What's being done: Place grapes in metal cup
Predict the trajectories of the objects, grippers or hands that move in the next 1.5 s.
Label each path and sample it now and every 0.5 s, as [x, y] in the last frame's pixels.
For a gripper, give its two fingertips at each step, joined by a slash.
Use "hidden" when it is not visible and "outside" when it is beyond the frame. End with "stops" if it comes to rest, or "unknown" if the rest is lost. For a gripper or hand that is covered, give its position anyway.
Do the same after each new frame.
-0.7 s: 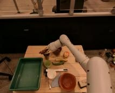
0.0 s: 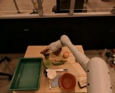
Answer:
bunch of red grapes: [45, 52] [44, 53] [44, 55] [44, 55]
robot's right gripper: [45, 54]/[43, 49] [47, 56]/[43, 46] [48, 56]/[43, 45] [48, 55]/[44, 45]

